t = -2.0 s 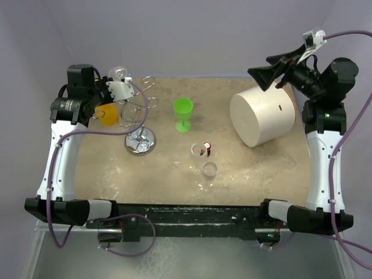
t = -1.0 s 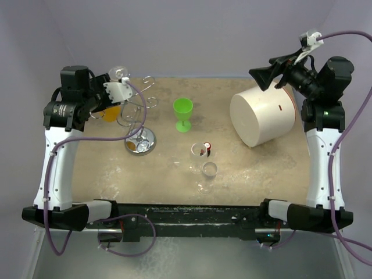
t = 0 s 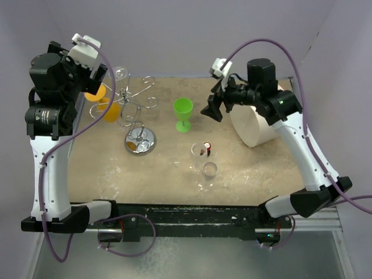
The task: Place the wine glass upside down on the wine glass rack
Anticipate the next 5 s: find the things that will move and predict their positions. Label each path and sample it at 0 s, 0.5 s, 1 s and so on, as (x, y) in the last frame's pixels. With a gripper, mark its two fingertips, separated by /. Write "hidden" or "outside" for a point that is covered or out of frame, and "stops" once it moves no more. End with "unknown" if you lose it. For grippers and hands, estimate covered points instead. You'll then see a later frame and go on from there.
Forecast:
clear champagne flute: (176, 149) (176, 149) (176, 149) (176, 149) (175, 148) (174, 144) (192, 111) (194, 85) (195, 61) (194, 49) (193, 52)
robot's left gripper: (64, 59)/(94, 72) (50, 59)/(82, 67) (50, 58)/(82, 66) (49, 59)/(81, 66) (48, 59)/(80, 66) (52, 58)/(84, 66) (74, 53)/(102, 62) (103, 51)/(125, 59) (145, 49)/(156, 53) (161, 56)/(167, 57) (163, 57)/(166, 58)
robot's right gripper: (201, 112)/(211, 91) (172, 128)/(178, 114) (168, 138)/(173, 129) (170, 137)/(173, 133) (174, 137)/(174, 137) (172, 130)/(172, 130) (200, 97)/(200, 97) (216, 56)/(217, 56) (217, 34)/(218, 33) (213, 37)/(213, 37) (211, 39)/(211, 39)

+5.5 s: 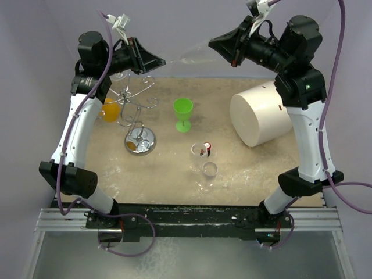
clear champagne flute: (192, 56) (189, 56) (185, 56) (172, 49) (156, 41) (153, 51) (155, 76) (154, 91) (151, 98) (151, 102) (151, 104)
robot's left gripper: (163, 61)/(165, 61) (163, 65)/(164, 65) (162, 64)/(162, 64) (143, 58)/(143, 58) (112, 36)/(112, 36) (114, 35)/(114, 35) (133, 51)/(133, 51) (136, 63)/(136, 63) (136, 68)/(136, 68) (138, 75)/(138, 75) (138, 76)/(138, 76)
robot's right gripper: (210, 42)/(210, 41) (209, 43)/(209, 43) (209, 46)/(212, 43) (212, 55)/(225, 38) (225, 62)/(247, 40) (232, 62)/(255, 43) (235, 64)/(257, 45) (237, 63)/(258, 45) stops

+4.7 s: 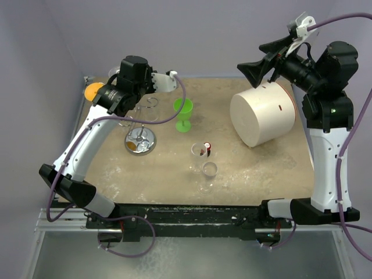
clear champagne flute: (151, 103) (151, 105) (155, 105) (160, 103) (162, 101) (160, 101) (158, 104) (157, 106) (157, 107) (156, 103) (154, 99)
robot's left gripper: (139, 76)/(139, 76) (138, 76)/(138, 76) (142, 77)/(142, 77) (150, 74)/(150, 74) (149, 69)/(149, 69) (147, 74)/(147, 74) (144, 76)/(144, 76) (145, 80)/(145, 80) (146, 81)/(146, 83) (144, 81)/(145, 84) (141, 81)/(143, 87)

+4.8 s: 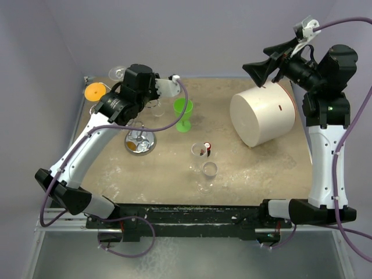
clear wide-bowled wine glass: (198, 157) (198, 157) (198, 157) (198, 157) (198, 157) (198, 157) (198, 157) (193, 155) (186, 135) (192, 100) (198, 67)
robot's left gripper: (141, 80)/(143, 85) (140, 82)/(142, 90) (133, 79)/(139, 91) (110, 66)/(128, 84) (100, 58)/(124, 78) (101, 58)/(124, 78) (101, 58)/(124, 78) (101, 58)/(125, 78) (105, 58)/(129, 77) (126, 56)/(147, 75) (145, 56)/(162, 68)
robot's right gripper: (244, 64)/(264, 49) (243, 70)/(262, 56) (213, 113)/(221, 92) (200, 142)/(204, 123) (196, 148)/(199, 132) (196, 148)/(198, 137) (196, 147)/(197, 141) (194, 144)/(194, 143) (185, 128)/(185, 127) (209, 86)/(209, 86) (213, 54)/(213, 53)

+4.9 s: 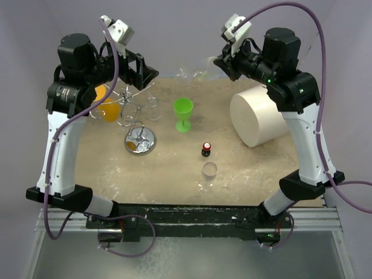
clear wide-bowled wine glass: (201, 71) (193, 57) (190, 58) (191, 59) (190, 60) (188, 61) (184, 61) (172, 64) (160, 93) (141, 127) (122, 140)
robot's left gripper: (139, 56)/(158, 71) (155, 57)/(168, 63) (163, 66)/(170, 68) (166, 67)/(170, 68) (165, 66)/(167, 67) (165, 65)/(165, 65) (160, 64)/(160, 64) (146, 61)/(146, 61) (129, 75)/(129, 75) (116, 105)/(116, 105) (98, 118)/(98, 118)
robot's right gripper: (215, 60)/(216, 59) (208, 46)/(208, 46) (205, 47)/(206, 46) (207, 47)/(207, 47) (206, 49)/(207, 49) (206, 51)/(207, 50) (202, 57)/(211, 46) (208, 61)/(223, 42) (221, 61)/(239, 41) (227, 68)/(247, 49) (227, 74)/(248, 56)

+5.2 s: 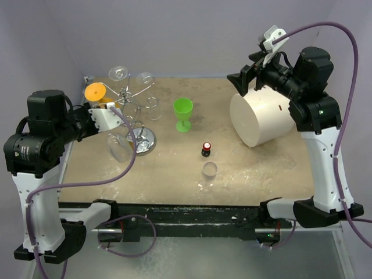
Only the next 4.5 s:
clear wide-bowled wine glass: (117, 142) (117, 130) (117, 125) (114, 123) (111, 122) (108, 124) (106, 130) (105, 131) (108, 133) (111, 132)
robot's left gripper: (95, 116)/(95, 116) (98, 104)/(98, 104) (98, 101)/(98, 101) (95, 99)/(95, 99) (95, 98)/(95, 98) (92, 101)/(92, 101) (90, 107)/(90, 107) (89, 108)/(89, 108) (94, 108)/(94, 108) (98, 108)/(98, 108)

